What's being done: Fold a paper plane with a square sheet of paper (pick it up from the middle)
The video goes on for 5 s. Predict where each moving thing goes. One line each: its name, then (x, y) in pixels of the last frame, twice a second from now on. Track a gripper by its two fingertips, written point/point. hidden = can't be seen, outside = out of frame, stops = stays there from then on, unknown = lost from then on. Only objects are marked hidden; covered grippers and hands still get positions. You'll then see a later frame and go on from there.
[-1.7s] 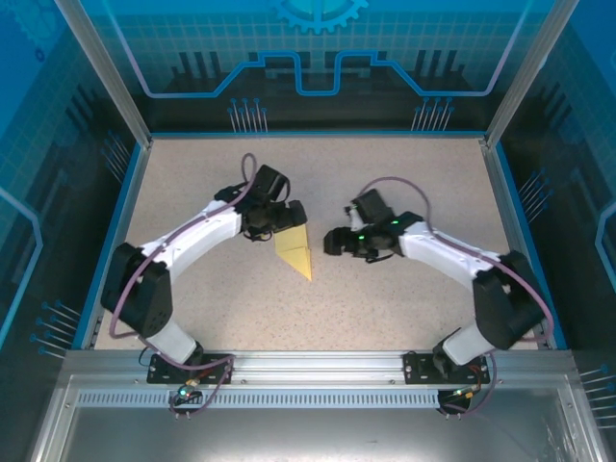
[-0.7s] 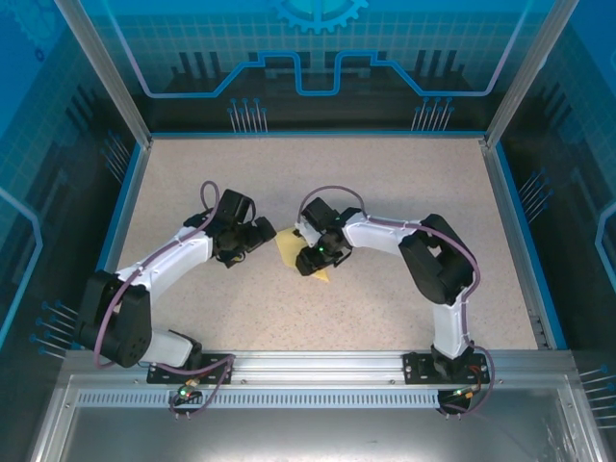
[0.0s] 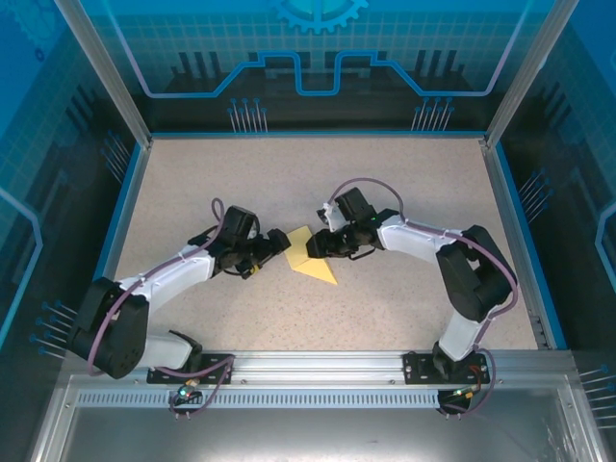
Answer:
robot's left gripper: (261, 265)/(286, 247) (282, 270)/(299, 255) (294, 270)/(302, 261) (304, 263)/(306, 261) (310, 257)/(310, 257) (309, 260)/(309, 259) (306, 258)/(310, 254) (302, 257)/(303, 256) (301, 258)/(302, 257) (299, 259)/(302, 256) (268, 251)/(281, 237)
robot's right gripper: (308, 254)/(318, 253) (312, 259)/(322, 260) (318, 258)/(326, 260) (317, 258)/(326, 260) (319, 270)/(336, 259) (311, 274)/(321, 259) (312, 270)/(314, 265) (313, 273)/(318, 264) (309, 269)/(314, 259) (310, 262)/(310, 261) (313, 260)/(313, 260)

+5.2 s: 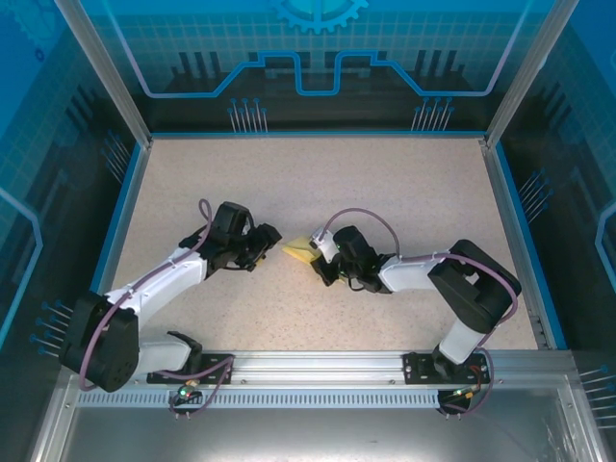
robot's left gripper: (264, 255)/(278, 240) (272, 263)/(285, 249) (284, 261)/(294, 251) (288, 263)/(297, 253) (293, 258)/(299, 252) (295, 260)/(301, 255) (297, 259)/(301, 255) (294, 259)/(298, 256) stops
robot's right gripper: (313, 261)/(313, 261) (308, 258)/(308, 258) (309, 254)/(309, 254) (304, 258)/(304, 258) (306, 257)/(306, 257) (308, 261)/(308, 261) (304, 262)/(304, 262) (300, 264)/(300, 264) (299, 263)/(301, 265) (304, 267)/(309, 269) (303, 273)/(311, 269)

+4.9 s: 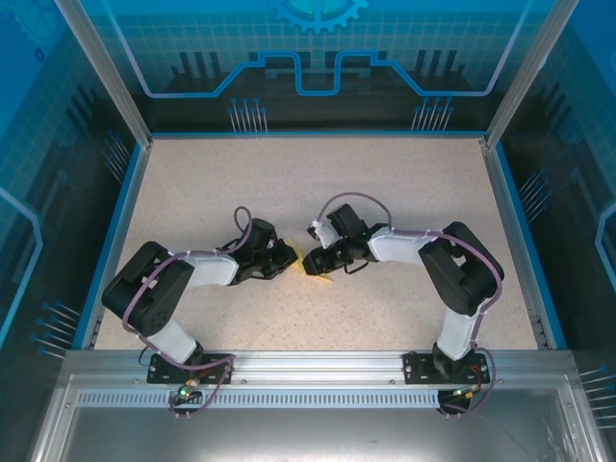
robot's right gripper: (304, 270)/(312, 267) (305, 275)/(312, 268) (309, 272)/(312, 267) (305, 272)/(306, 271) (300, 272)/(300, 272) (300, 275)/(300, 275) (303, 275)/(303, 275) (305, 274)/(305, 274) (304, 274)/(306, 275) (308, 278)/(312, 277) (308, 281)/(314, 279)

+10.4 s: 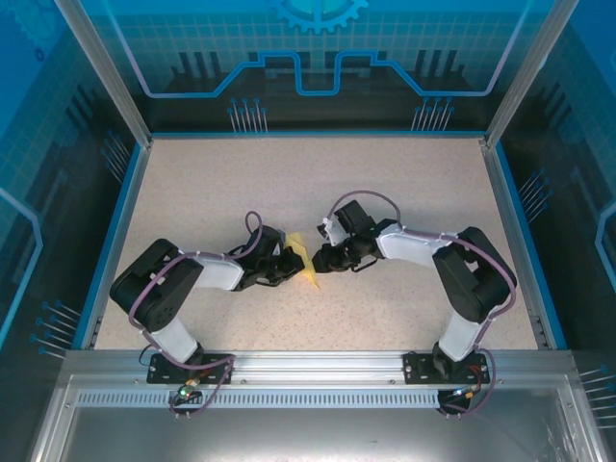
robot's right gripper: (314, 270)/(318, 269) (310, 278)/(311, 278) (307, 281)/(307, 281) (309, 282)/(310, 282) (310, 283)/(310, 283) (314, 285)/(314, 285) (314, 284)/(314, 284) (320, 290)/(320, 290) (313, 279)/(314, 279) stops

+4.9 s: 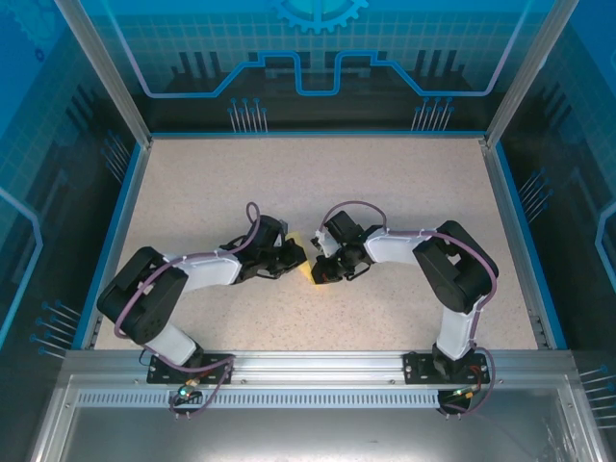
robot's left gripper: (303, 259)/(305, 259) (307, 271)/(308, 271) (309, 270)/(309, 270) (309, 270)/(309, 270) (309, 269)/(309, 269) (295, 253)/(296, 253) (295, 254)/(296, 254) (296, 253)/(297, 253) (296, 253)/(297, 252) (300, 254)/(301, 254) (279, 237)/(281, 237)
robot's right gripper: (315, 281)/(315, 281) (315, 282)/(315, 282) (314, 281)/(314, 281) (314, 280)/(314, 280) (315, 283)/(315, 283) (316, 283)/(316, 283) (316, 283)/(316, 283) (304, 266)/(304, 266) (307, 272)/(307, 272) (315, 278)/(315, 278) (317, 279)/(317, 279)

